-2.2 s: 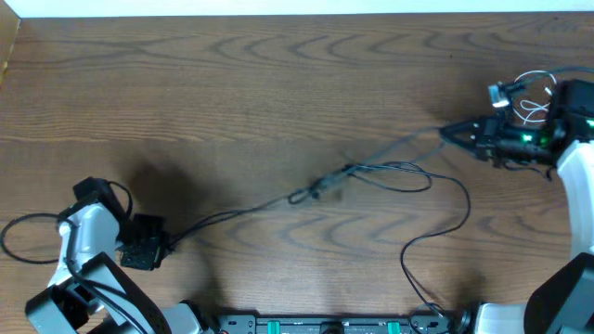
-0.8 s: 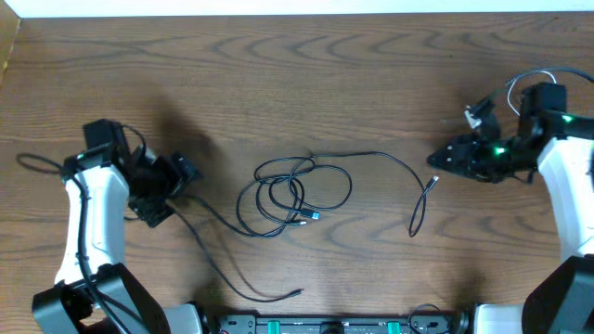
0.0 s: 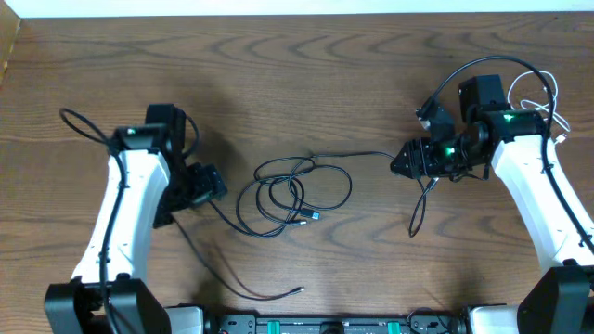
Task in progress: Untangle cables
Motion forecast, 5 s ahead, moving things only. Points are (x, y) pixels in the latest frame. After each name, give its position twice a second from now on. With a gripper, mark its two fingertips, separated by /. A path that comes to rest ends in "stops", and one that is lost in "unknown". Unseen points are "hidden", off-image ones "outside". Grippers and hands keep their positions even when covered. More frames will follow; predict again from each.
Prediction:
black cable with blue USB plug: (332, 184) (332, 184) (332, 184) (332, 184) (332, 184) (332, 184) (332, 184) (334, 177) (333, 158) (337, 151) (343, 154)
black USB cable: (252, 226) (238, 236) (238, 236) (238, 236) (238, 236) (238, 236) (238, 236) (242, 233) (255, 225) (258, 227) (261, 232)
robot's left gripper: (174, 219)/(217, 197) (171, 183)/(200, 166) (215, 190)/(236, 181) (242, 180)/(261, 174) (245, 172)/(265, 168) (247, 167)/(271, 166) (249, 169)/(272, 170) (267, 161)/(269, 161) (272, 152)/(273, 151) (278, 167)/(280, 167) (287, 173)/(288, 172)
robot's right gripper: (393, 167)/(415, 167) (392, 164)/(414, 165) (393, 164)/(414, 165) (388, 165)/(410, 166) (380, 167)/(402, 166) (380, 166)/(402, 166) (380, 166)/(402, 166) (378, 167)/(401, 166) (358, 167)/(380, 165) (330, 171)/(351, 165) (319, 170)/(340, 166)

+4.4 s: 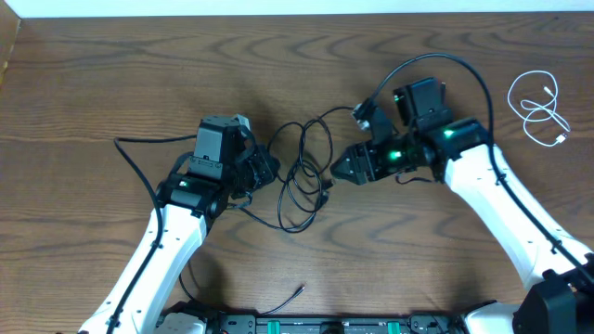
black cable with blue USB plug: (336, 150) (342, 154) (346, 156) (346, 158) (339, 161) (336, 162) (329, 168) (316, 183) (314, 184) (326, 187) (339, 193)
black USB cable: (258, 226) (260, 231) (263, 234) (267, 233) (273, 222) (272, 220) (264, 225) (247, 238) (244, 241) (256, 244) (269, 247)
robot's left gripper: (277, 164)/(278, 163) (285, 172)/(286, 171) (294, 176)/(296, 175) (292, 176)/(293, 175) (284, 181)/(285, 180) (274, 183)/(275, 182) (257, 191)/(258, 190) (223, 202)/(224, 201) (226, 197)/(228, 196) (245, 199)/(246, 198) (270, 198)/(272, 197)
robot's right gripper: (333, 170)/(352, 164) (321, 172)/(343, 167) (310, 168)/(330, 165) (320, 163)/(320, 163) (337, 159)/(337, 159) (374, 150)/(374, 150) (453, 113)/(453, 113) outside (566, 135)/(567, 143) (446, 130)/(458, 137) (385, 146)/(398, 150)

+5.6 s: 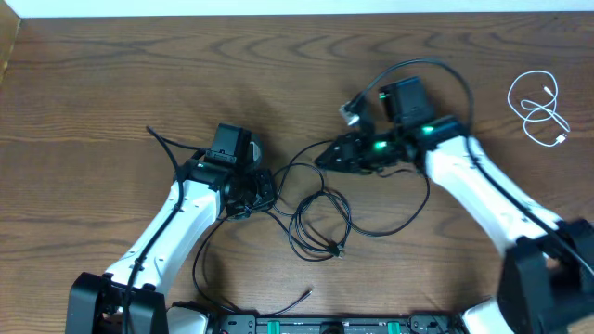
black cable with blue USB plug: (342, 195) (342, 195) (342, 195) (342, 195) (345, 191) (356, 195) (375, 203) (386, 206) (386, 201) stops
robot's left gripper: (274, 199)/(275, 198) (274, 199)/(275, 198) (273, 201)/(274, 200) (273, 201)/(275, 200) (273, 201)/(275, 200) (273, 201)/(274, 200) (289, 197)/(290, 196) (305, 194)/(306, 194) stops
robot's right gripper: (316, 164)/(325, 166) (285, 177)/(294, 179) (274, 185)/(283, 187) (277, 186)/(277, 186) (309, 142)/(309, 142) (395, 124)/(395, 124) (441, 149)/(441, 149) (431, 151)/(462, 163) (386, 163)/(403, 173) (356, 186)/(364, 191) (346, 197)/(354, 202)

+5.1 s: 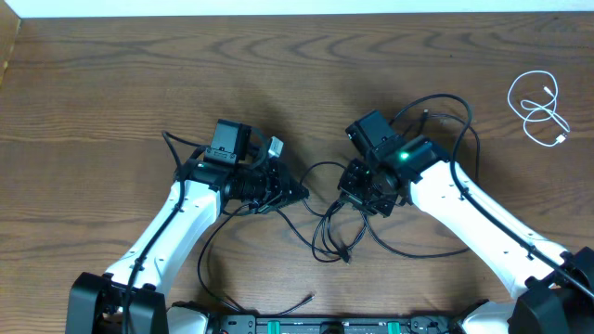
black cable with blue USB plug: (388, 199) (390, 207) (392, 215) (394, 221) (394, 221) (394, 221) (393, 221) (391, 223) (386, 226) (369, 233) (368, 232)
black USB cable: (280, 249) (282, 255) (282, 260) (280, 262) (280, 262) (280, 262) (280, 262) (279, 263) (272, 262) (250, 258) (253, 256)
robot's left gripper: (307, 195)/(308, 194) (316, 200)/(317, 200) (316, 201)/(318, 201) (315, 201)/(317, 200) (315, 201)/(316, 201) (314, 205)/(315, 204) (316, 207)/(317, 207) (316, 206)/(317, 205) (317, 203)/(318, 203) (308, 196)/(309, 195) (303, 191)/(304, 190)
robot's right gripper: (343, 197)/(352, 203) (326, 191)/(342, 202) (333, 215)/(351, 227) (339, 216)/(355, 225) (329, 221)/(351, 236) (331, 223)/(344, 232) (340, 222)/(340, 222) (331, 218)/(334, 220) (311, 226)/(317, 230) (288, 219)/(300, 222) (277, 208)/(294, 210)

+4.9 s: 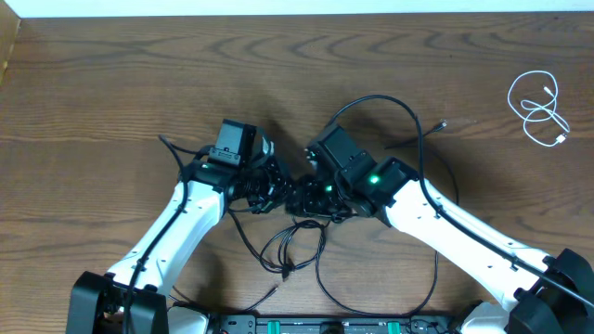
black cable with blue USB plug: (368, 232) (368, 233) (368, 234) (369, 234) (372, 228) (375, 223) (376, 217) (375, 211) (378, 208) stops
black USB cable: (252, 256) (254, 257) (254, 258) (254, 258) (255, 253) (256, 249) (259, 241) (263, 232) (264, 229) stops
robot's left gripper: (303, 191)/(304, 190) (305, 194)/(306, 192) (305, 198)/(305, 197) (304, 197)/(304, 195) (302, 196)/(303, 195) (300, 196)/(301, 195) (287, 207)/(288, 206) (292, 205)/(296, 204) (289, 196)/(308, 194) (312, 191)/(333, 189) (308, 207)/(330, 192)
robot's right gripper: (285, 206)/(302, 209) (259, 219)/(274, 218) (274, 230)/(286, 230) (291, 247)/(302, 247) (304, 247)/(323, 249) (311, 240)/(311, 240) (316, 176)/(316, 176) (347, 169)/(347, 169) (347, 174)/(347, 174) (347, 171)/(347, 171) (354, 169)/(357, 171)

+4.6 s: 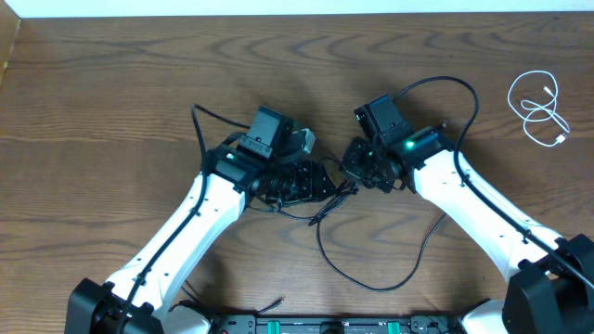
black USB cable: (264, 228) (267, 228) (269, 224) (271, 221) (271, 221) (271, 221) (271, 221) (271, 221) (271, 221) (271, 221) (269, 216)
robot's left gripper: (314, 195)/(335, 192) (306, 213)/(333, 191) (319, 214)/(338, 183) (314, 217)/(330, 193) (273, 198)/(302, 174) (300, 189)/(335, 171) (327, 197)/(359, 184) (332, 191)/(347, 185) (330, 182)/(346, 174) (331, 181)/(349, 172) (340, 177)/(342, 176)
robot's right gripper: (350, 171)/(350, 171) (354, 168)/(359, 172) (354, 171)/(361, 176) (360, 155)/(377, 163) (383, 166)/(415, 177) (394, 164)/(431, 176) (397, 179)/(438, 192) (391, 196)/(434, 210) (379, 206)/(423, 217) stops

